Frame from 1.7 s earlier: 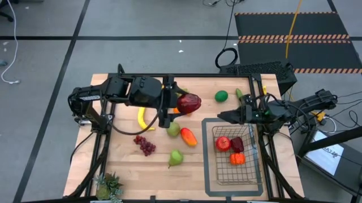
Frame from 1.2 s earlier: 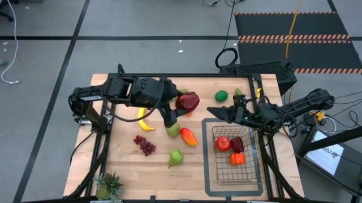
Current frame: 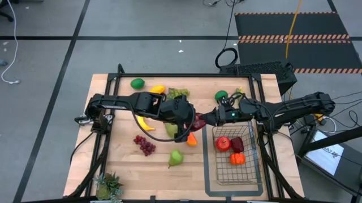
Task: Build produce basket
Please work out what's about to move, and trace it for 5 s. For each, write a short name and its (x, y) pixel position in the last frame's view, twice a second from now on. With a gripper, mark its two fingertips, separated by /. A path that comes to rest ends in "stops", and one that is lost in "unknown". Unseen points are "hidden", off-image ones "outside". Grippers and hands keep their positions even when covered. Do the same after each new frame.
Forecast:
dark red apple: (195, 121) (195, 122) (195, 123) (196, 125) (208, 134) (227, 143) (230, 155) (226, 164) (225, 171) (233, 165) (226, 173)
robot's left gripper: (194, 114)/(195, 130) (194, 113)/(195, 130) (195, 112)/(197, 130) (192, 109)/(196, 128) (180, 104)/(188, 121) (171, 110)/(181, 124) (173, 126)/(180, 139) (175, 151)/(176, 157) (174, 153)/(174, 157) (179, 139)/(180, 143) (187, 118)/(188, 122)
robot's right gripper: (199, 117)/(199, 121) (198, 117)/(198, 120) (198, 118)/(198, 120) (200, 120)/(199, 122) (211, 130)/(209, 131) (232, 137)/(230, 137) (233, 152)/(233, 152) (227, 160)/(227, 160) (226, 169)/(230, 167) (232, 164)/(238, 160) (237, 167)/(244, 161)

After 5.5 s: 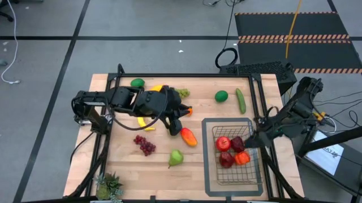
robot's left gripper: (189, 108)/(190, 111) (184, 101)/(186, 104) (180, 109)/(181, 112) (166, 110)/(167, 113) (156, 114)/(156, 117) (163, 113)/(166, 118) (160, 110)/(166, 115) (140, 108)/(148, 111) (130, 113)/(139, 114) (143, 115)/(151, 116) (161, 118)/(165, 125)
robot's right gripper: (244, 147)/(244, 144) (239, 134)/(238, 129) (238, 110)/(238, 108) (230, 104)/(231, 103) (218, 113)/(219, 112) (221, 113)/(222, 109) (226, 117)/(227, 110) (215, 111)/(219, 108) (204, 105)/(208, 105) (206, 105)/(210, 104) (209, 107)/(212, 104)

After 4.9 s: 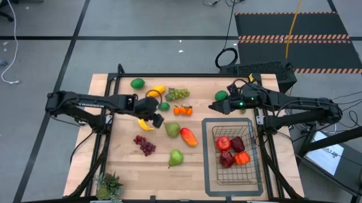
robot's left gripper: (158, 117)/(163, 121) (166, 119)/(164, 128) (168, 120)/(165, 128) (168, 120)/(165, 127) (167, 124)/(166, 128) (166, 119)/(167, 121) (181, 115)/(183, 119) (187, 119)/(189, 123) (183, 128)/(184, 130) (172, 129)/(172, 131) (167, 120)/(168, 121)
robot's right gripper: (209, 106)/(212, 104) (209, 105)/(213, 103) (209, 104)/(212, 103) (209, 104)/(212, 103) (209, 105)/(212, 103) (209, 105)/(212, 103) (211, 112)/(214, 108) (220, 117)/(222, 112) (227, 121)/(228, 114) (228, 122)/(228, 115) (219, 121)/(219, 111)

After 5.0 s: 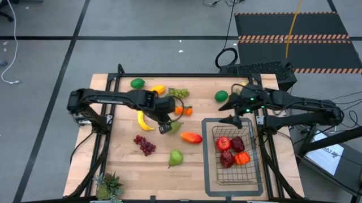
large yellow-green pear: (174, 127) (173, 125) (173, 126) (172, 126) (172, 126) (172, 126) (172, 126) (174, 122) (186, 104) (200, 113) (207, 117)
robot's left gripper: (167, 120)/(168, 121) (153, 128)/(154, 129) (149, 133)/(150, 134) (149, 134)/(150, 135) (153, 130)/(153, 131) (156, 126)/(157, 127) (159, 125)/(160, 126) (160, 123)/(160, 124) (154, 108)/(155, 109) (150, 103)/(151, 104) (159, 117)/(159, 118)
robot's right gripper: (219, 121)/(219, 111) (188, 121)/(187, 109) (183, 125)/(182, 118) (182, 126)/(181, 120) (181, 127)/(180, 123) (182, 128)/(182, 127) (183, 128)/(183, 127) (183, 123)/(183, 123) (194, 113)/(194, 113) (209, 125)/(209, 124) (232, 137)/(232, 137)

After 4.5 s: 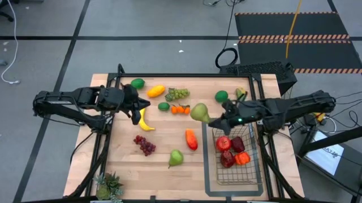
large yellow-green pear: (200, 113) (207, 117) (214, 120) (216, 123) (214, 113) (214, 110) (218, 109) (222, 109) (231, 153) (244, 160) (234, 171)
robot's left gripper: (150, 103)/(151, 104) (159, 117)/(159, 118) (169, 127)/(170, 128) (172, 126)/(172, 127) (171, 120)/(171, 122) (170, 122)/(170, 124) (170, 119)/(170, 121) (170, 119)/(170, 121) (170, 118)/(170, 119) stops
robot's right gripper: (209, 125)/(209, 124) (232, 137)/(232, 137) (228, 131)/(228, 130) (227, 125)/(227, 124) (223, 120)/(224, 120) (219, 121)/(219, 121) (222, 115)/(222, 115) (227, 129)/(226, 129) (245, 164)/(245, 164) (258, 170)/(259, 170) (245, 179)/(245, 179)

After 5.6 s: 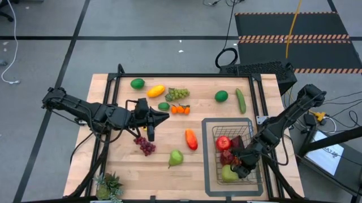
small green pear: (176, 158) (176, 158) (176, 158) (176, 158) (176, 158) (176, 158) (178, 157) (180, 155) stops
robot's left gripper: (170, 115)/(170, 116) (168, 119)/(169, 120) (164, 137)/(165, 141) (163, 163)/(164, 170) (169, 173)/(171, 177) (167, 164)/(169, 168) (170, 165)/(172, 169) (174, 161)/(176, 165) (175, 160)/(175, 160) (174, 156)/(174, 156) (168, 150)/(168, 150)
robot's right gripper: (240, 179)/(241, 177) (228, 170)/(230, 169) (223, 131)/(223, 131) (223, 125)/(222, 123) (229, 138)/(226, 134) (230, 137)/(227, 134) (231, 136)/(227, 133) (231, 136)/(227, 133) (231, 136)/(227, 133) (227, 130)/(225, 127) (222, 124)/(222, 121)

